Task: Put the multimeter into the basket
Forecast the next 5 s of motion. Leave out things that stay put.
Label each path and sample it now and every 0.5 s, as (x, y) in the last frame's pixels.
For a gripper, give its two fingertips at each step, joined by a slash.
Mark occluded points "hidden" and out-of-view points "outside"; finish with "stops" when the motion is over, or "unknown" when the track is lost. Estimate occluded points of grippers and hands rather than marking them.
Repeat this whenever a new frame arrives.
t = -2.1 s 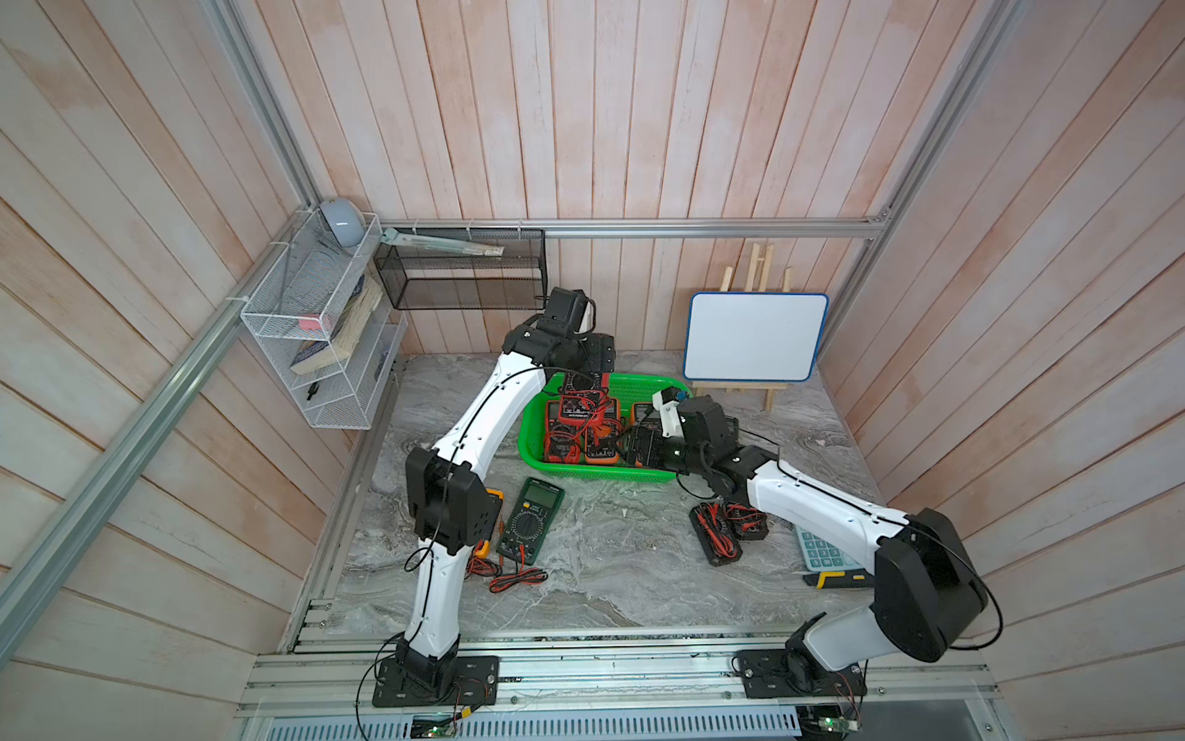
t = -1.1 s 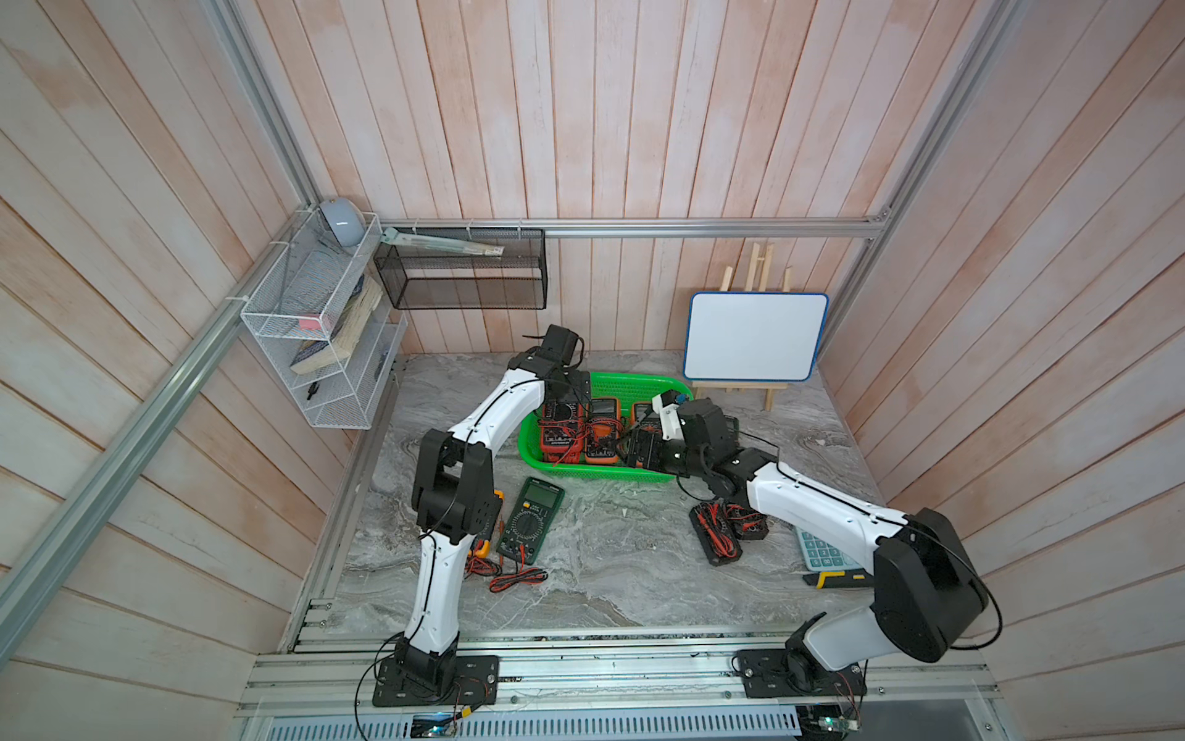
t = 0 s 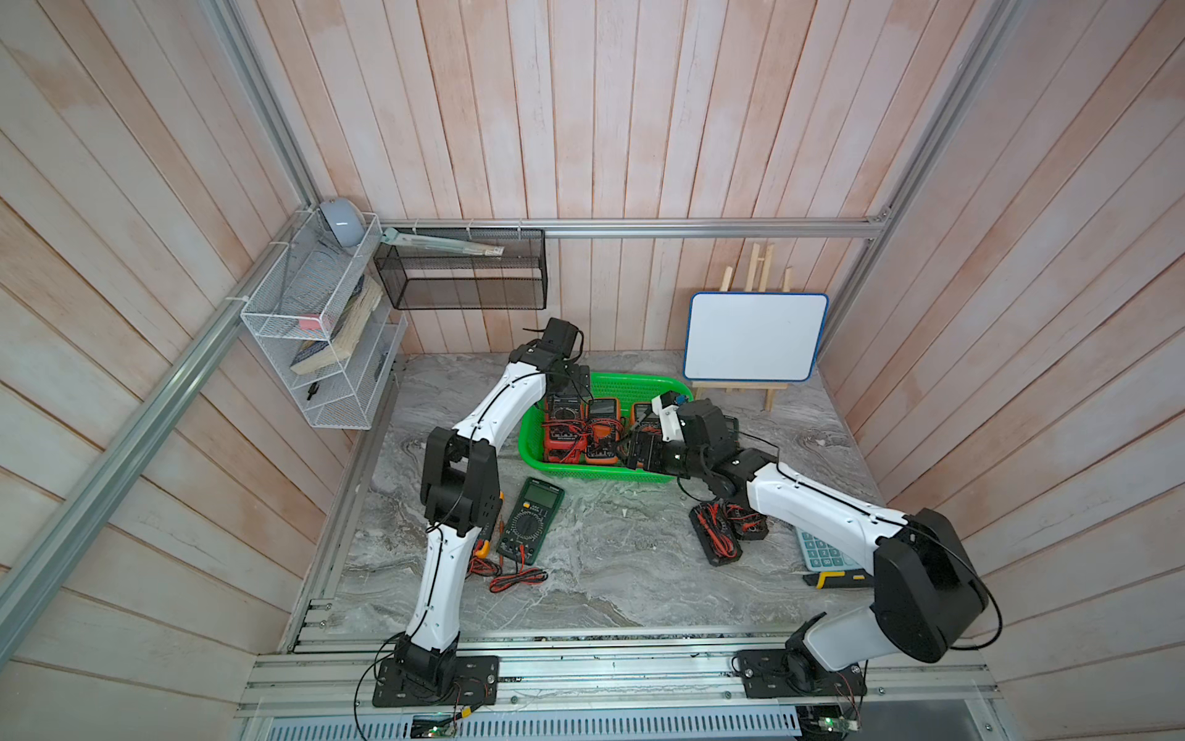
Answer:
dark green multimeter: (530, 519) (530, 519) (530, 519) (530, 519) (530, 519) (530, 519) (530, 519) (535, 521) (539, 521) (550, 524) (577, 466)
robot's left gripper: (541, 387)/(581, 385) (529, 369)/(572, 365) (506, 406)/(552, 402) (492, 467)/(538, 461) (501, 499)/(546, 496) (505, 514)/(550, 513) (508, 520)/(552, 519) (516, 521)/(560, 525) (524, 524)/(563, 527) (528, 532)/(569, 532) (557, 465)/(600, 464)
robot's right gripper: (612, 447)/(645, 453) (612, 446)/(645, 451) (612, 445)/(644, 450) (597, 456)/(630, 459) (583, 477)/(616, 477) (588, 478)/(622, 479) (590, 480)/(623, 481) (590, 479)/(624, 480) (593, 475)/(627, 477) (605, 454)/(638, 459) (651, 419)/(682, 429)

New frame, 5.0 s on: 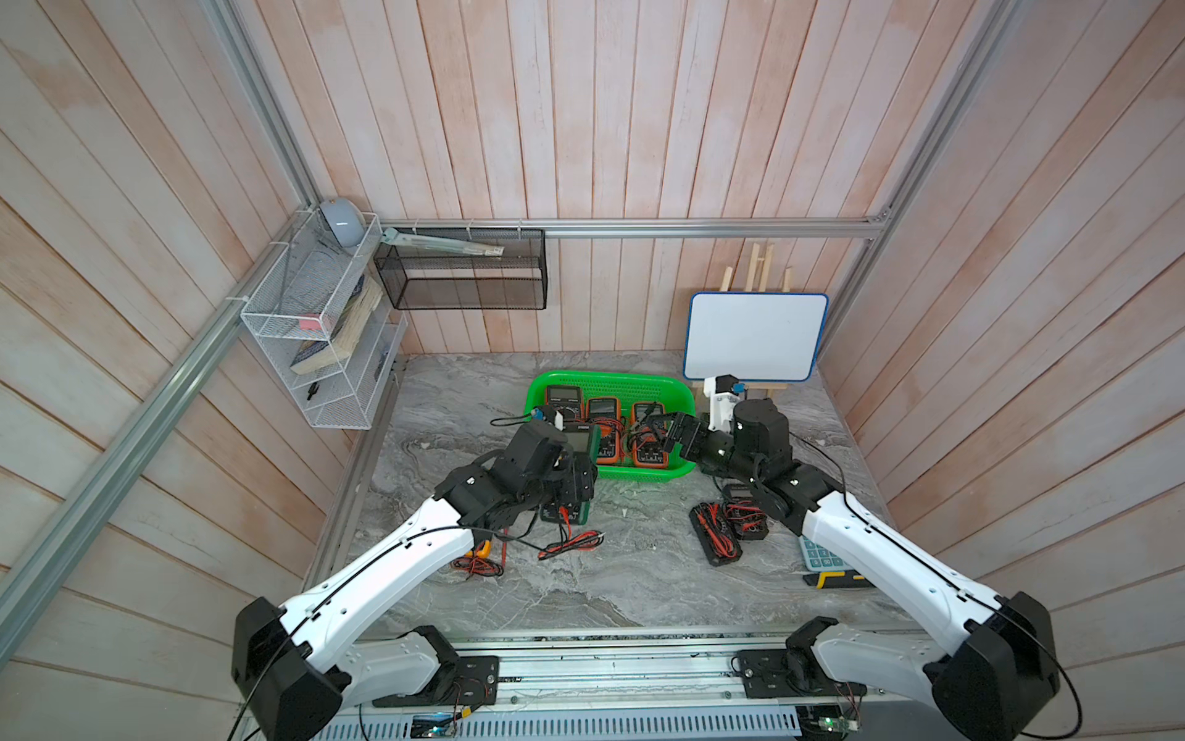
dark green multimeter: (574, 472) (618, 376) (618, 406) (617, 419) stops
robot's left gripper: (552, 473)/(595, 472) (595, 377)/(635, 377) (604, 394)/(640, 396) (593, 413)/(629, 412) (590, 413)/(631, 411) (593, 391)/(636, 388) (581, 382)/(628, 382) (556, 432)/(600, 432) (550, 437)/(592, 434) stops
robot's right gripper: (648, 419)/(679, 430) (665, 439)/(696, 451) (662, 443)/(693, 455) (662, 443)/(692, 455) (662, 442)/(693, 454) (665, 441)/(696, 454) (714, 410)/(745, 431) (729, 423)/(763, 446) (701, 426)/(738, 441) stops

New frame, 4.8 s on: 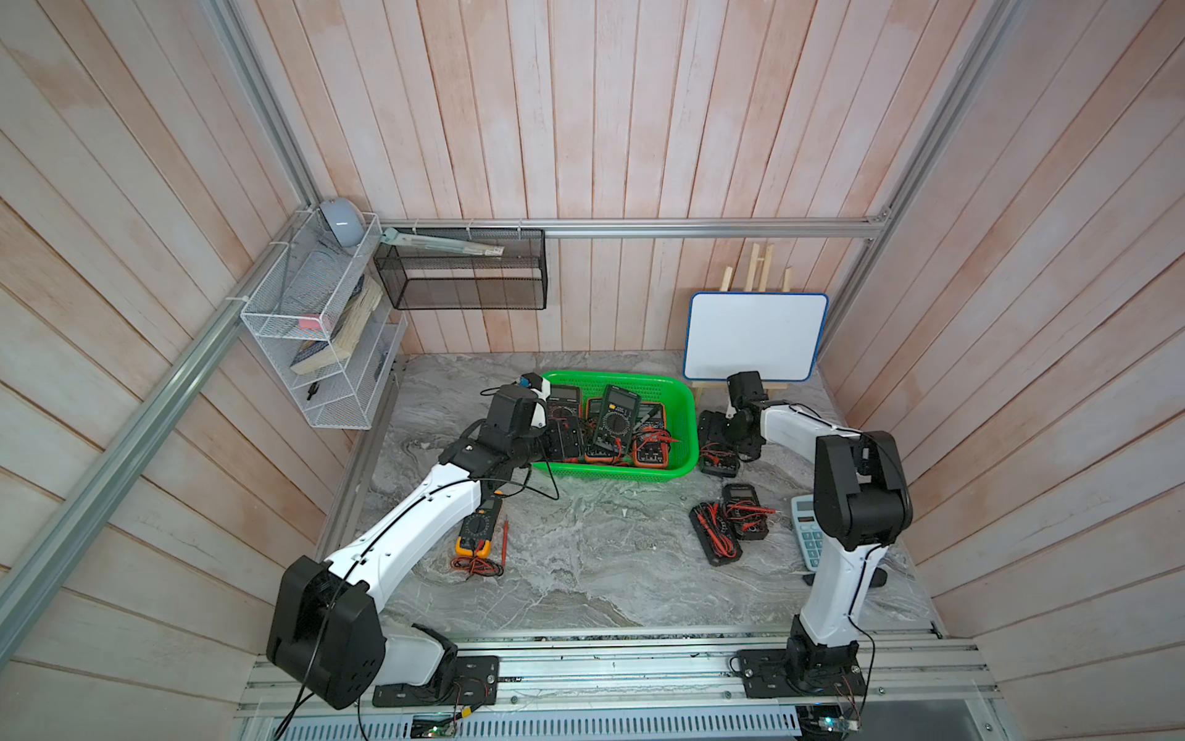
black multimeter: (718, 445) (719, 448) (730, 443) (732, 412) (703, 391) (670, 406) (657, 419) stops
robot's left gripper: (548, 436)/(589, 431) (548, 438)/(589, 432) (545, 440)/(585, 432) (532, 436)/(572, 426) (497, 436)/(537, 422) (493, 442)/(532, 428) (504, 451)/(540, 437) (507, 457)/(543, 441) (482, 452)/(522, 435) (469, 482)/(513, 469) (466, 503)/(510, 492)
robot's right gripper: (699, 435)/(736, 446) (700, 437)/(736, 448) (714, 431)/(749, 445) (728, 402)/(765, 418) (674, 369)/(712, 379) (644, 392)/(681, 398) (643, 413)/(679, 419) (640, 409)/(680, 416) (649, 397)/(690, 404) (603, 435)/(641, 433) (583, 462)/(619, 458)

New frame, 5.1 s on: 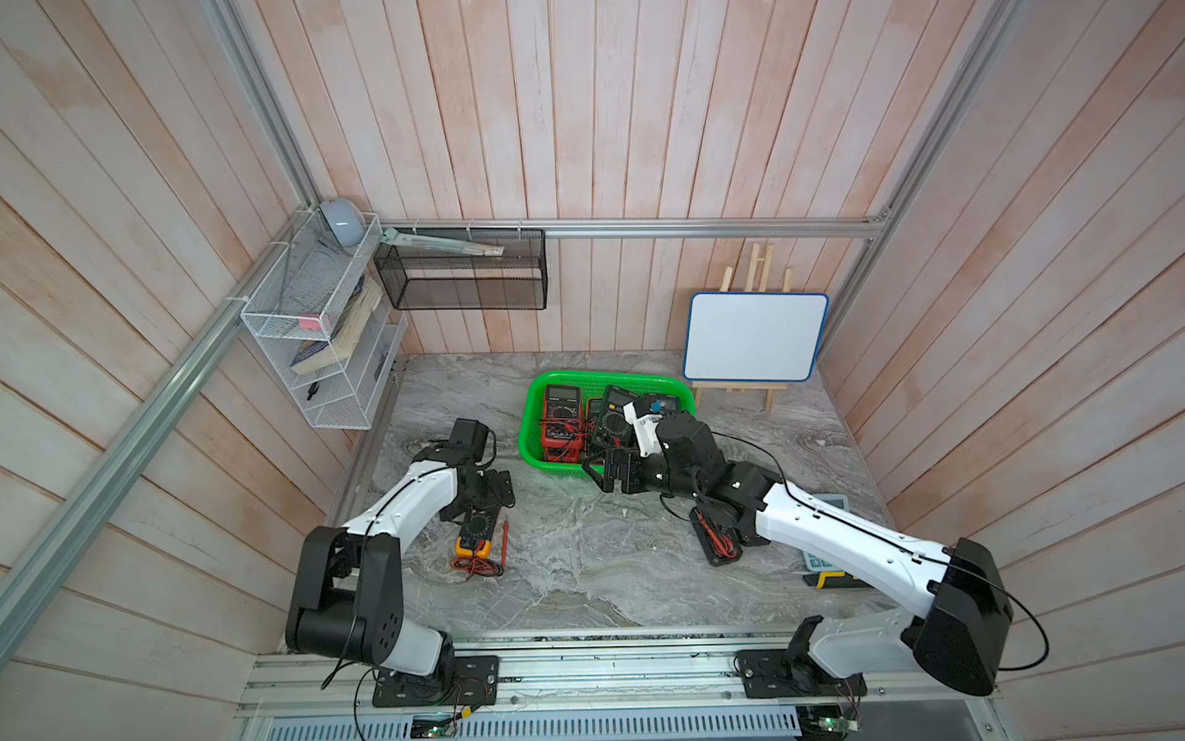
yellow multimeter: (478, 522) (478, 522) (480, 521) (485, 510) (487, 469) (500, 413) (553, 366) (579, 383) (604, 400) (616, 407) (620, 408)
robot's left gripper: (462, 509)/(507, 498) (460, 517)/(504, 508) (469, 519)/(504, 511) (472, 508)/(502, 501) (472, 467)/(504, 458) (487, 410)/(517, 400) (545, 357)/(574, 351) (596, 340)/(624, 338) (601, 385)/(629, 387) (603, 399)/(631, 398) (596, 396)/(636, 393)
robot's right gripper: (583, 463)/(619, 460) (584, 457)/(620, 455) (582, 458)/(618, 456) (575, 467)/(611, 466) (592, 437)/(625, 442) (617, 415)/(648, 425) (642, 405)/(671, 419) (667, 421)/(697, 436) (670, 433)/(701, 448) (672, 440)/(705, 454) (675, 444)/(709, 457)

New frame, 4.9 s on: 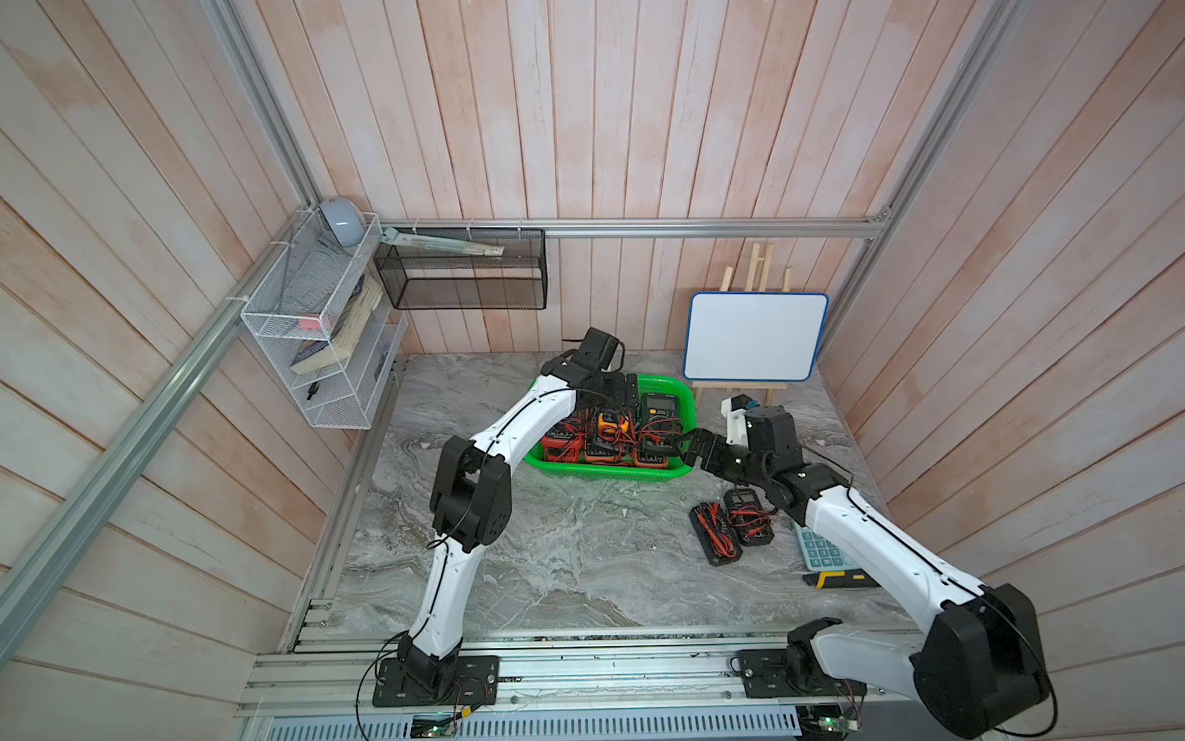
black multimeter wrapped in red leads: (715, 532) (715, 532) (715, 532) (714, 532) (707, 535) (695, 541) (694, 538) (690, 514) (686, 463) (678, 416) (664, 406)
robot's left gripper: (595, 398)/(636, 395) (593, 380)/(636, 376) (560, 412)/(604, 408) (549, 453)/(591, 447) (553, 451)/(594, 445) (553, 458)/(593, 452) (553, 457)/(593, 451) (561, 460)/(598, 451) (562, 457)/(598, 448) (554, 449)/(591, 443) (548, 448)/(586, 441)
robot's right gripper: (674, 442)/(707, 456) (684, 454)/(720, 468) (692, 488)/(733, 500) (687, 514)/(729, 524) (674, 524)/(717, 530) (670, 529)/(714, 533) (675, 539)/(707, 539) (675, 521)/(707, 522) (667, 449)/(698, 453) (662, 408)/(692, 413) (649, 402)/(678, 407)

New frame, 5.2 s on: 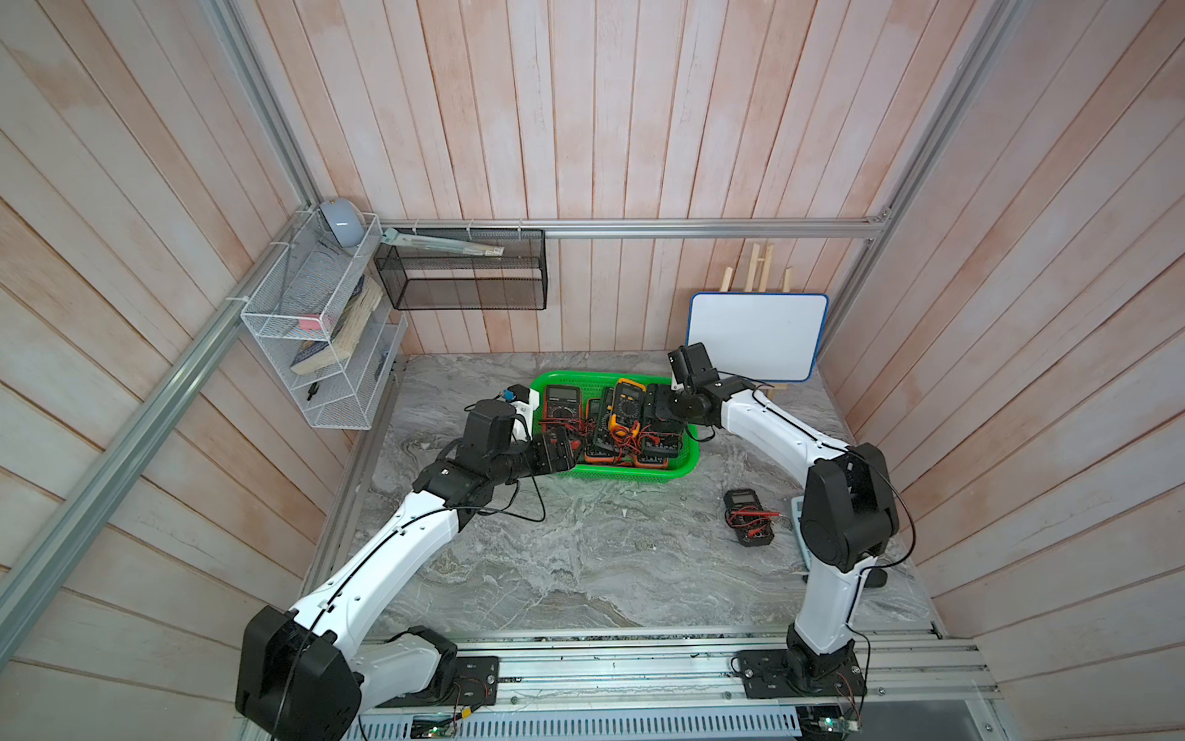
small black multimeter: (748, 517) (748, 517) (748, 517) (747, 517) (743, 519) (738, 520) (734, 521) (713, 479) (658, 414) (609, 396) (599, 403)
robot's left gripper: (548, 448)/(585, 441) (546, 449)/(584, 442) (542, 435)/(583, 431) (541, 436)/(582, 432) (541, 438)/(582, 434) (542, 440)/(583, 436) (542, 439)/(583, 435) (527, 431)/(568, 425) (493, 426)/(536, 415) (474, 430)/(518, 419) (475, 431)/(518, 420)
robot's right gripper: (645, 403)/(681, 408) (650, 399)/(690, 405) (692, 421)/(734, 433) (726, 475)/(767, 493) (725, 493)/(766, 513) (715, 500)/(756, 519) (721, 506)/(750, 517) (699, 468)/(729, 478) (636, 402)/(666, 408) (588, 384)/(617, 387) (577, 393)/(606, 395)

